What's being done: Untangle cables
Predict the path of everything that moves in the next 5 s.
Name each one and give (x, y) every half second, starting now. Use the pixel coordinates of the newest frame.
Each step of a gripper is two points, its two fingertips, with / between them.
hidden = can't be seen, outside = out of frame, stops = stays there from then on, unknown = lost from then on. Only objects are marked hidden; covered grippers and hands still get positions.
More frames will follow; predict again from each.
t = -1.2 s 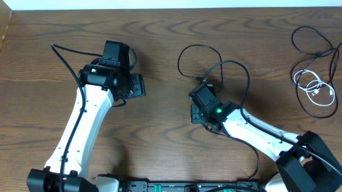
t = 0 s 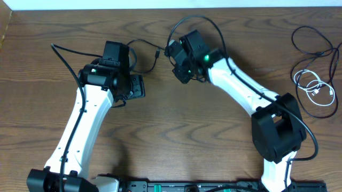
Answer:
black USB cable: (165, 62) (259, 51) (327, 43) (319, 59) (311, 74) (307, 80) (307, 80) (307, 80) (309, 75) (318, 54) (319, 48)
robot's right gripper: (177, 69)/(177, 69) (319, 8)/(319, 8) outside (341, 48)/(341, 48) outside (315, 80)/(330, 89) (303, 98)/(322, 108) (299, 118)/(318, 132) (299, 130)/(308, 140) (341, 83)/(341, 83) (328, 78)/(328, 79)

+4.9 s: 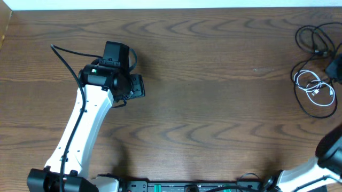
black USB cable: (320, 47) (317, 53) (315, 55) stops
robot's left gripper: (124, 93)/(141, 90) (123, 85)/(145, 81) (119, 110)/(145, 109) (107, 119)/(134, 117) (106, 119)/(133, 117) (106, 119)/(133, 117) (106, 119)/(133, 117) (104, 120)/(131, 117) (101, 106)/(127, 106) (103, 108)/(129, 109) (103, 108)/(129, 109)
robot's right gripper: (335, 72)/(335, 72) (331, 58)/outside (262, 85)/(289, 90) (266, 114)/(297, 117) (266, 113)/(298, 115) (260, 103)/(293, 99) (255, 108)/(285, 106) stops

